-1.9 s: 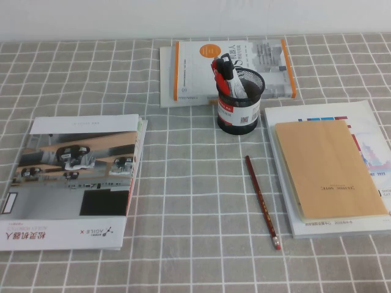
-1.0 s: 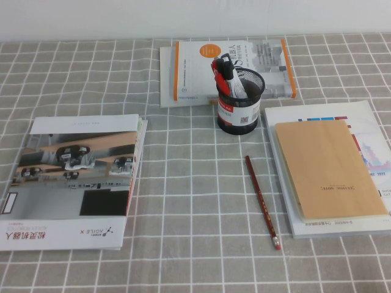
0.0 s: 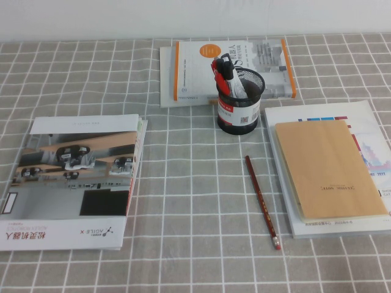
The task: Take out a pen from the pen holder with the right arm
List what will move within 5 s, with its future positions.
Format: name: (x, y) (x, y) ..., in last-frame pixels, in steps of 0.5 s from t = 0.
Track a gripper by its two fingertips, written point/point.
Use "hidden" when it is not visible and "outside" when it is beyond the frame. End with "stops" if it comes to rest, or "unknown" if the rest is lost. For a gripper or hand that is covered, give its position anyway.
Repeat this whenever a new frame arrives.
black robot gripper: outside outside outside outside (313, 149)/(320, 139) (257, 122)/(277, 109) (224, 94)/(250, 79) (217, 82)/(241, 65) (218, 84)/(241, 66) (218, 83)/(241, 66) (218, 79)/(240, 64)

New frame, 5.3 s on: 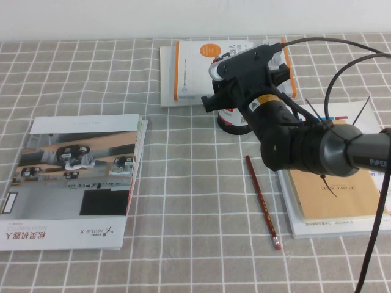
black robot gripper: (216, 79)/(239, 65) (216, 80)/(239, 65) (214, 77)/(236, 63) (218, 75)/(235, 64) (222, 73)/(232, 66) (221, 68)/(230, 62) (221, 67)/(233, 59) (222, 67)/(237, 58) (222, 67)/(241, 56) (220, 68)/(239, 57) (217, 69)/(237, 58)

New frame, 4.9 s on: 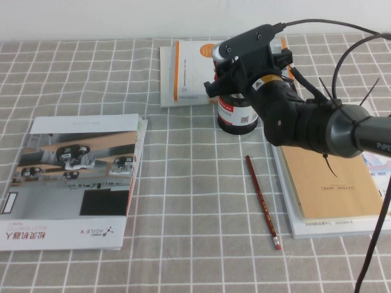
white marker with black cap: (235, 92) hidden hidden hidden hidden (236, 84) (237, 55) (240, 52) (250, 115) (264, 182) (252, 194)
black robot gripper: (218, 68)/(238, 57) (216, 72)/(236, 62) (220, 72)/(232, 65) (222, 71)/(230, 66) (222, 71)/(230, 66) (224, 62)/(233, 56) (227, 31)/(236, 26) (228, 23)/(238, 20) (233, 79)/(245, 75) (244, 144)/(256, 140) (237, 161)/(248, 158)

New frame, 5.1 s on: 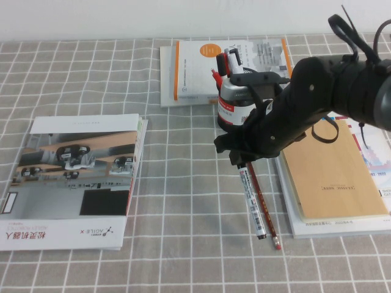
white marker with black cap: (250, 197) (247, 199) (247, 198) (239, 201) stops
black robot gripper: (235, 164)/(246, 161) (232, 168)/(243, 165) (232, 168)/(243, 165) (229, 153)/(249, 152) outside outside outside outside outside outside outside

